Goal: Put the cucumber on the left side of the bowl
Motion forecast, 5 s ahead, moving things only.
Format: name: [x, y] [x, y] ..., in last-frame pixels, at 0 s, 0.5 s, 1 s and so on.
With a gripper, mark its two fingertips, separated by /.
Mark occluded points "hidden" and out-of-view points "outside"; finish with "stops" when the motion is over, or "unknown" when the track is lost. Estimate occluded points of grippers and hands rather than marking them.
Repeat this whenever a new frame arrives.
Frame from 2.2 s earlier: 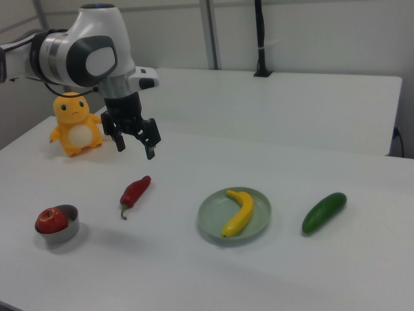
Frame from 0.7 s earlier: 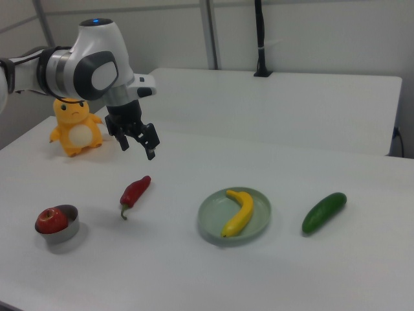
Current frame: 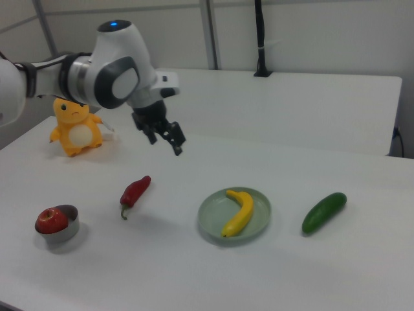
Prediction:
green cucumber: [325, 213] [325, 213] [325, 213] [325, 213] [325, 213] [326, 212] [326, 210] [289, 185] [252, 159] [210, 146] [159, 150]
black two-finger gripper: [153, 143]/[179, 155] [207, 161]/[229, 173] [260, 179]/[280, 191] [297, 194]/[314, 207] [305, 205]/[323, 218] [310, 213]/[326, 225] [311, 216]/[321, 225] [274, 191]/[284, 198] [237, 165]/[247, 172] [195, 151]/[204, 157] [144, 154]/[153, 160]

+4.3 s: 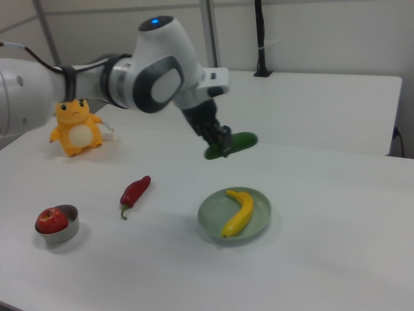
green cucumber: [231, 144] [181, 148] [131, 152] [88, 161] [58, 175] [44, 192] [40, 202] [37, 213] [35, 218] stops
black two-finger gripper: [216, 150]/[226, 156] [166, 153]/[175, 159] [115, 156]/[123, 162] [73, 164]/[80, 170] [43, 178]/[51, 184] [28, 194]/[37, 199] [22, 202]/[36, 207] [15, 210]/[35, 215] [16, 203]/[39, 209] [26, 178]/[49, 186] [62, 167]/[85, 176]

